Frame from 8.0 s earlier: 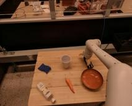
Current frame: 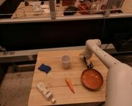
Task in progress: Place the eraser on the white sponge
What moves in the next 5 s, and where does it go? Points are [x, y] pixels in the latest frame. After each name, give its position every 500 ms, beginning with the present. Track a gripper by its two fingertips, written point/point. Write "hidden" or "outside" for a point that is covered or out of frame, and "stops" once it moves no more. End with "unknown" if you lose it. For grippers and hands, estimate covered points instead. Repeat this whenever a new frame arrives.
black and white striped eraser: [88, 63] [88, 63] [88, 61] [86, 58] stops
robot's right gripper: [87, 66]/[79, 57] [87, 66]/[79, 57] [85, 64]/[81, 59] [84, 63]/[82, 61] [85, 65]/[78, 58] [88, 60]/[77, 51] [94, 54]/[82, 47] [94, 54]/[82, 49] [93, 57]/[82, 53] [93, 59]/[82, 55] [92, 61]/[81, 57]

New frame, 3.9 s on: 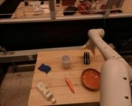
black and white striped eraser: [86, 58] [86, 58] [86, 58] [86, 58] [86, 58] [85, 57] [84, 57] [84, 56] [83, 55] [79, 55] [75, 54]
robot's right gripper: [93, 56]/[82, 52] [93, 58]/[82, 54] [93, 61]/[82, 56] [91, 61]/[80, 57] [91, 62]/[80, 58] [88, 61]/[83, 59] [88, 59]/[84, 58] [85, 58]/[84, 57] [82, 56]/[82, 56] [79, 56]/[78, 56] [75, 56]/[74, 56]

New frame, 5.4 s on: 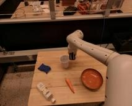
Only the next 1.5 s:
black and white striped eraser: [72, 54] [69, 54] [75, 53] [81, 52]
translucent plastic cup: [65, 61] [62, 61] [67, 62] [65, 61]
robot's right gripper: [71, 55]/[70, 55] [68, 55]/[67, 55] [74, 53]/[73, 53] [80, 53]/[79, 53]

